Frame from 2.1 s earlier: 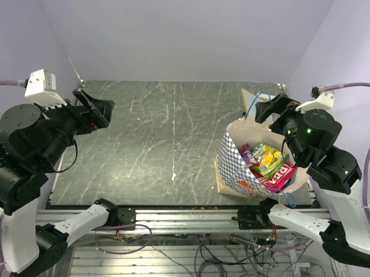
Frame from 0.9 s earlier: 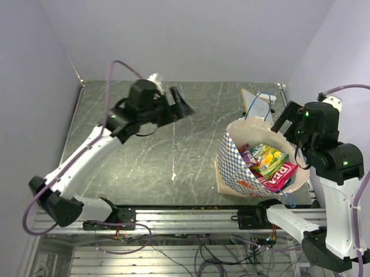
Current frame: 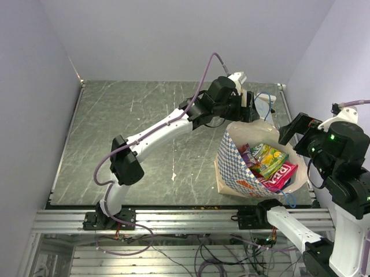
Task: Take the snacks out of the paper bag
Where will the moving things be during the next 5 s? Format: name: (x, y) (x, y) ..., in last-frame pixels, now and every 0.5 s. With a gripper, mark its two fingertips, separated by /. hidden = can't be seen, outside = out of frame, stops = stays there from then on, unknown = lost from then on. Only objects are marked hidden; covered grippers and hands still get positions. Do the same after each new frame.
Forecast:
blue checkered paper bag: (260, 159) (260, 159) (260, 160) (259, 163) (253, 164) (231, 161) (210, 158) (208, 158) (206, 158) (205, 158) (203, 155)
purple candy packet: (249, 158) (249, 158) (248, 158) (247, 159) (238, 159) (218, 158) (194, 157) (192, 157) (190, 158) stops
green and yellow candy packet: (268, 160) (268, 160) (268, 160) (266, 162) (254, 158) (228, 151) (206, 147) (203, 147) (201, 147) (200, 147) (197, 145)
red REAL crisp bag: (277, 176) (277, 176) (277, 177) (277, 178) (271, 170) (249, 156) (227, 152) (225, 151) (222, 149) (221, 149) (217, 143)
robot's left gripper: (243, 116)/(260, 119) (253, 113)/(259, 113) (259, 108)/(259, 108) (251, 113)/(251, 113) (232, 119)/(232, 119) (190, 121)/(190, 121) (173, 122)/(173, 122) (167, 125)/(167, 125) (165, 127)/(165, 127) stops
robot's right gripper: (282, 127)/(308, 136) (284, 129)/(312, 135) (274, 135)/(301, 135) (275, 133)/(302, 134) (270, 133)/(296, 135) (266, 130)/(287, 141) (268, 137)/(285, 151) (266, 153)/(282, 167) (260, 154)/(271, 169) (254, 136)/(257, 143) (245, 125)/(245, 125)

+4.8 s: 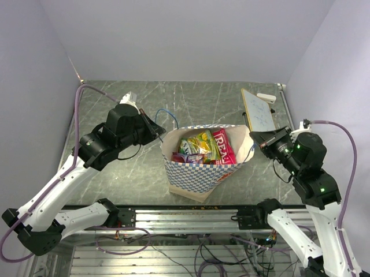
blue checkered paper bag: (204, 158) (200, 147) (202, 140) (198, 142) (194, 145) (194, 146) (195, 146) (197, 144) (200, 139) (197, 129) (197, 130)
purple candy packet: (188, 159) (187, 156) (195, 154) (193, 156) (189, 158) (188, 158) (188, 158) (188, 155) (188, 156) hidden hidden
green and yellow candy packet: (199, 147) (191, 141) (193, 139) (188, 141) (184, 145) (184, 145) (184, 146) (185, 144) (185, 144) (186, 135) (185, 136)
red REAL crisp bag: (220, 148) (209, 132) (208, 128) (202, 128) (198, 131) (199, 131) (201, 132) (202, 129) (199, 124) (195, 114) (199, 116)
orange candy packet: hidden hidden (210, 148) (206, 150) (202, 152) (202, 152) (202, 151) (202, 149) hidden hidden hidden
robot's left gripper: (164, 129)/(164, 129) (165, 130)/(165, 130) (179, 142)/(179, 142) (153, 168)/(164, 162) (150, 143)/(162, 136) (171, 145)/(186, 144) (173, 149)/(190, 149) (169, 146)/(186, 145) (185, 138)/(200, 138) (174, 130)/(191, 128) (185, 142)/(200, 141)
robot's right gripper: (251, 132)/(251, 132) (236, 100)/(236, 100) (231, 86)/(231, 86) (208, 93)/(208, 93) (195, 102)/(195, 102) (200, 101)/(200, 101) (202, 103)/(202, 103) (208, 94)/(208, 94) (210, 71)/(210, 71) (199, 68)/(199, 68) (191, 93)/(191, 93)

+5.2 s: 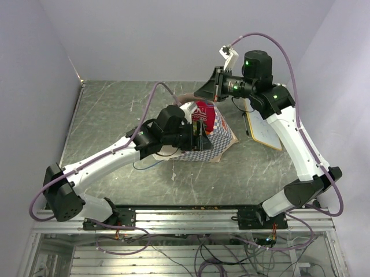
blue checkered paper bag: (197, 131) (197, 137) (198, 144) stops
purple candy packet: hidden hidden (198, 161) (199, 160) (199, 159) (198, 152) (198, 141) (168, 125) (141, 104) (132, 104) (116, 103)
green and yellow candy packet: (185, 136) (185, 144) (186, 152) (186, 152) (185, 152) (186, 152) (188, 152) (189, 150) (188, 151) (191, 153) (193, 155)
red REAL crisp bag: (201, 117) (200, 122) (199, 127) (200, 127) (201, 127) (200, 126) (198, 124) (196, 125) (197, 127) stops
robot's left gripper: (199, 146)/(212, 147) (223, 150)/(227, 151) (212, 154)/(224, 158) (184, 156)/(198, 159) (191, 149)/(202, 154) (198, 155)/(201, 156) (190, 144)/(190, 144) (158, 126)/(158, 126) (154, 93)/(154, 93) (120, 95)/(120, 95) (113, 95)/(113, 95)
robot's right gripper: (194, 94)/(194, 94) (199, 92)/(199, 92) (201, 99)/(201, 99) (201, 99)/(201, 99) (201, 100)/(201, 100) (202, 101)/(202, 101) (207, 102)/(207, 102) (211, 106)/(211, 106) (213, 106)/(213, 106) (219, 104)/(219, 104) (209, 101)/(209, 101)

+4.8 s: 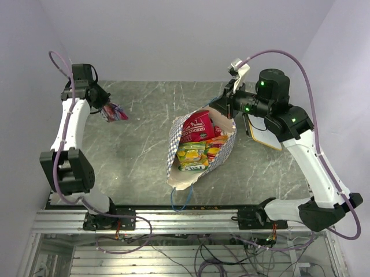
purple candy packet: (113, 111) (115, 103) stops
green and yellow candy packet: (193, 156) (192, 155) (192, 155) (192, 155) (192, 155) (192, 155) (192, 155) (191, 155) (191, 150) (193, 140) (183, 119)
robot's left gripper: (110, 101)/(110, 101) (118, 82)/(118, 82) (104, 123)/(111, 110) (132, 124)/(142, 111) (178, 129)/(192, 127) (198, 134)/(212, 142) (197, 139)/(209, 148) (192, 141)/(203, 149) (193, 146)/(193, 146) (196, 130)/(196, 130) (178, 107)/(178, 107)
robot's right gripper: (210, 103)/(210, 103) (210, 96)/(210, 96) (206, 98)/(206, 98) (205, 102)/(205, 102) (205, 106)/(205, 106) (207, 105)/(207, 105) stops

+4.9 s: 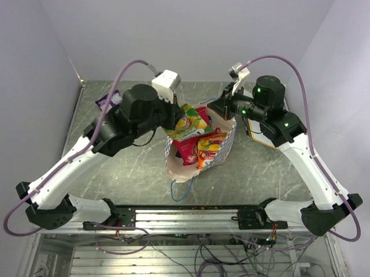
blue checkered paper bag: (198, 142) (198, 142) (198, 142) (199, 137) (201, 133) (201, 127) (201, 127) (201, 129) (200, 133) (199, 137) (199, 141)
green and yellow candy packet: (188, 123) (141, 92) (127, 113) (113, 105) stops
robot's left gripper: (183, 111)/(183, 111) (132, 80)/(132, 80) (120, 104)/(120, 104) (106, 92)/(106, 92) (107, 90)/(107, 90) (108, 93)/(108, 93) (107, 93)/(113, 92) (98, 78)/(113, 74) (123, 91)/(137, 86) (146, 108)/(157, 110) (175, 141)/(185, 144)
robot's right gripper: (208, 104)/(208, 104) (208, 104)/(208, 104) (206, 105)/(206, 105) (203, 104)/(203, 104) (208, 96)/(208, 96) (205, 97)/(205, 97) (204, 96)/(204, 96) (205, 98)/(205, 98) (201, 100)/(201, 100) (197, 103)/(197, 103) (198, 99)/(198, 99)

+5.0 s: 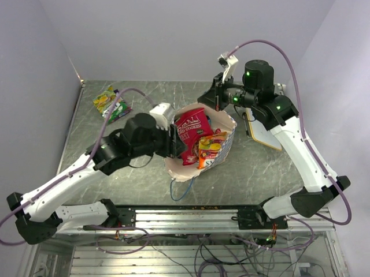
red REAL crisp bag: (193, 135) (192, 137) (192, 138) (191, 139) (191, 137) (191, 137) (191, 136) (189, 126) (188, 113) (167, 93) (136, 104)
robot's left gripper: (178, 144)/(187, 147) (192, 149)/(205, 155) (169, 139)/(185, 144) (173, 129)/(189, 133) (167, 128)/(181, 132) (170, 132)/(180, 134) (176, 132)/(176, 132) (183, 118)/(183, 118) (178, 91)/(178, 91) (144, 74)/(144, 74) (125, 97)/(125, 97)
robot's right gripper: (198, 99)/(198, 99) (192, 110)/(192, 110) (191, 110)/(191, 110) (195, 105)/(195, 105) (196, 104)/(196, 104) (195, 105)/(195, 105) (196, 103)/(196, 103) (201, 95)/(201, 95) (208, 91)/(208, 91) (209, 93)/(209, 93) (209, 94)/(209, 94)

